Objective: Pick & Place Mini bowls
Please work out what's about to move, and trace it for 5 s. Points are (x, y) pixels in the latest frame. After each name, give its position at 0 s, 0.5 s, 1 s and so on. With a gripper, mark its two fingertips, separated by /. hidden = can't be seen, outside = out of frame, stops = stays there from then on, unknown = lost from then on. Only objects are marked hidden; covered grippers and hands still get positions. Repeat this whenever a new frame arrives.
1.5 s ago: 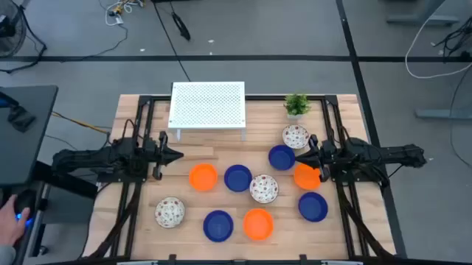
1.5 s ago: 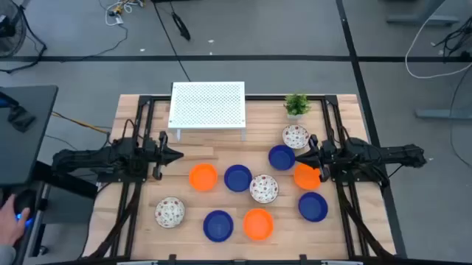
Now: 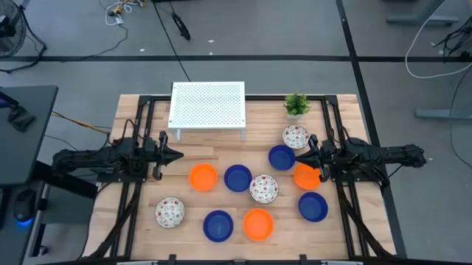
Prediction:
orange bowl: (203, 177) (203, 177) (203, 177) (203, 177) (203, 177) (203, 177) (203, 176) (202, 165) (194, 128) (186, 90) (188, 87)
robot's left gripper: (184, 155)/(184, 156) (184, 155)/(184, 156) (184, 154)/(184, 155) (179, 150)/(179, 151) (201, 149)/(202, 153) (201, 176)/(201, 188) (202, 185)/(202, 192) (204, 187)/(204, 187) (201, 157)/(201, 157) (195, 103)/(196, 103) (197, 96)/(197, 97)
robot's right gripper: (296, 160)/(295, 159) (307, 144)/(307, 142) (300, 144)/(300, 143) (267, 153)/(267, 151) (262, 160)/(262, 155) (260, 168)/(259, 162) stops

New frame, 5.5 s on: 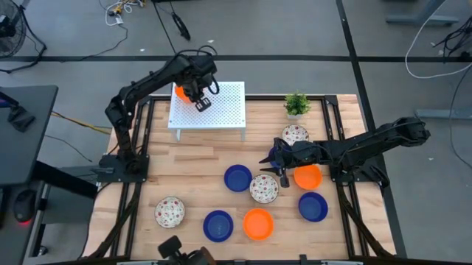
blue bowl: (237, 177) (237, 177) (237, 177) (237, 177) (237, 177) (237, 177) (238, 177) (238, 166) (236, 144) (232, 106) (228, 86)
robot's left gripper: (196, 98)/(196, 99) (195, 98)/(196, 100) (192, 91)/(198, 99) (203, 114)/(206, 124) (227, 165)/(228, 175) (237, 186)/(236, 195) (238, 187)/(237, 195) (237, 190)/(237, 190) (236, 178)/(236, 178) (237, 111)/(237, 111) (234, 94)/(234, 94)

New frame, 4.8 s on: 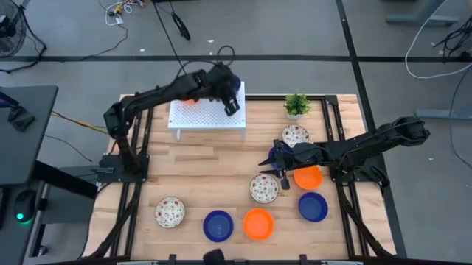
white floral bowl: (170, 212) (170, 212) (170, 212) (170, 212) (170, 212) (170, 212) (170, 212) (170, 212) (170, 209) (180, 184) (203, 138)
robot's left gripper: (235, 95)/(235, 96) (236, 97)/(237, 97) (235, 98)/(236, 100) (230, 92)/(236, 100) (207, 145)/(210, 154) (182, 188)/(185, 197) (171, 218)/(177, 232) (169, 222)/(173, 232) (171, 222)/(172, 223) (185, 204)/(185, 204) (204, 142)/(204, 142)

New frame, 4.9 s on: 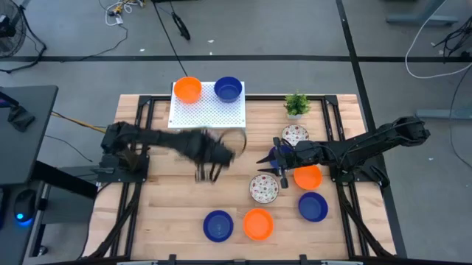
white floral bowl: (202, 142) (205, 124) (206, 109) stops
blue bowl: (282, 158) (282, 158) (282, 158) (282, 158) (282, 158) (282, 158) (282, 158) (282, 158) (282, 158) (281, 158) (266, 132)
robot's left gripper: (204, 154)/(204, 154) (206, 125)/(206, 126) (207, 124)/(207, 125) (206, 122)/(206, 123) (206, 120)/(206, 124) (204, 116)/(204, 128) (197, 121)/(201, 135) (216, 154)/(218, 167) (231, 169)/(232, 181) (237, 174)/(238, 186) (237, 174)/(238, 186)
robot's right gripper: (258, 170)/(257, 163) (259, 171)/(258, 164) (259, 170)/(258, 164) (259, 171)/(258, 164) (259, 171)/(258, 164) (259, 171)/(258, 164) (260, 172)/(259, 165) (274, 174)/(272, 168) (286, 176)/(285, 167) (282, 173)/(281, 171) (272, 156)/(272, 155)

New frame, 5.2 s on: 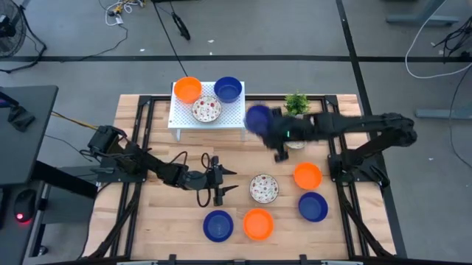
blue bowl: (259, 119) (231, 84) (228, 82) (228, 83) (228, 87) stops
robot's left gripper: (237, 174)/(238, 186) (237, 174)/(238, 186) (237, 174)/(238, 186) (237, 174)/(238, 186) (237, 174)/(238, 186) (237, 174)/(238, 186) (237, 174)/(238, 186) (237, 174)/(238, 186) (237, 174)/(238, 186) (248, 188)/(247, 200) (257, 223)/(251, 235)
robot's right gripper: (259, 134)/(259, 134) (232, 101)/(232, 101) (231, 98)/(231, 98) (231, 97)/(230, 97) (231, 99)/(230, 95) (231, 100)/(230, 94) (234, 102)/(231, 92) (254, 108)/(252, 99) (280, 158)/(279, 153) (281, 182)/(281, 180) (280, 176)/(279, 174)

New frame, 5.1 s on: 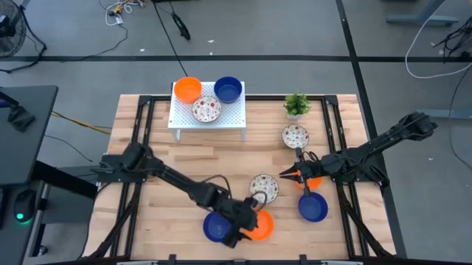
robot's left gripper: (257, 228)/(251, 240) (258, 231)/(257, 243) (253, 236)/(252, 244) (256, 233)/(255, 238) (262, 235)/(262, 235) (264, 227)/(264, 227) (261, 235)/(261, 235) (257, 241)/(255, 251) (256, 241)/(255, 244) (256, 240)/(255, 242) (259, 243)/(259, 243)

